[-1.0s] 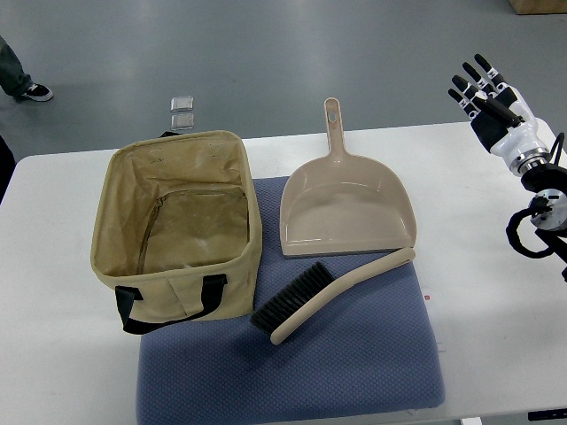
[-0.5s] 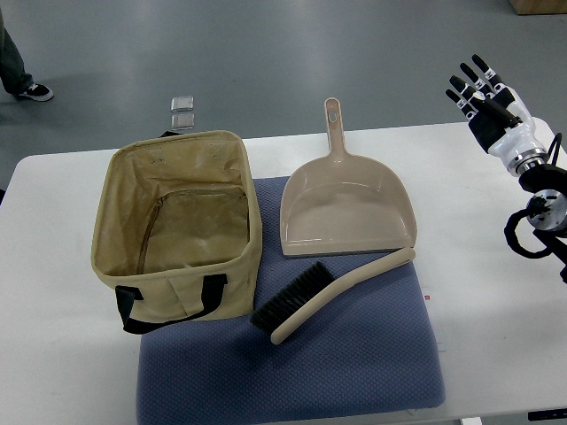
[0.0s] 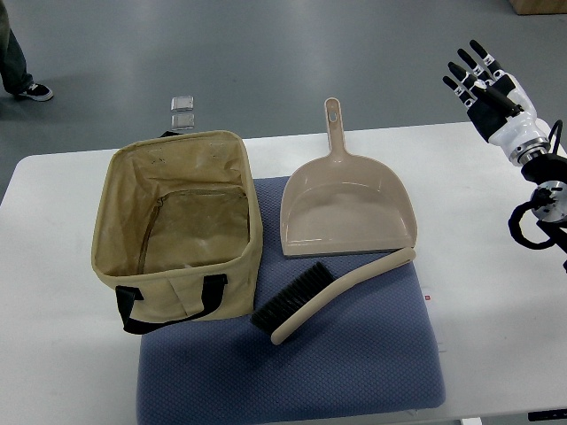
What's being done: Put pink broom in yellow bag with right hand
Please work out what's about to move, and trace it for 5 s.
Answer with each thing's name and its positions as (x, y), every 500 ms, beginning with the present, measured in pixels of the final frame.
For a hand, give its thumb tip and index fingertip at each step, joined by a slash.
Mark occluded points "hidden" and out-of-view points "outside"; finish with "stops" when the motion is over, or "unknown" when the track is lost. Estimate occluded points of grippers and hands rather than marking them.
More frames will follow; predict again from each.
pink hand broom with black bristles: (325, 292) (325, 292) (325, 292) (325, 292) (325, 292) (325, 292) (326, 293) (332, 270) (342, 177) (309, 76) (213, 117)
white and black robot right hand: (473, 89)/(472, 42) (470, 90)/(470, 42) (449, 90)/(440, 27) (380, 191)/(343, 123) (372, 273)/(317, 223) (380, 284)/(336, 255) (378, 275)/(358, 264) (382, 245)/(364, 234) (396, 140)/(379, 131) (376, 37)/(356, 25) (269, 66)/(245, 55)

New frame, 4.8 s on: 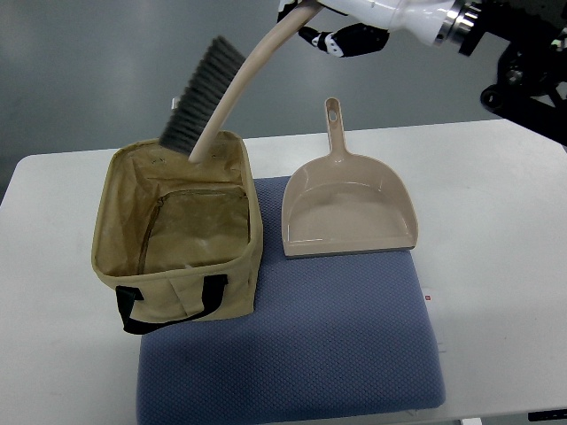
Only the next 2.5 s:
pink hand broom with black bristles: (234, 80) (183, 172) (217, 189) stops
white and black robot right hand: (299, 32)/(278, 20) (223, 117)/(197, 105) (266, 106)/(220, 60) (334, 109)/(307, 64) (402, 112)/(394, 68) (443, 114)/(446, 70)

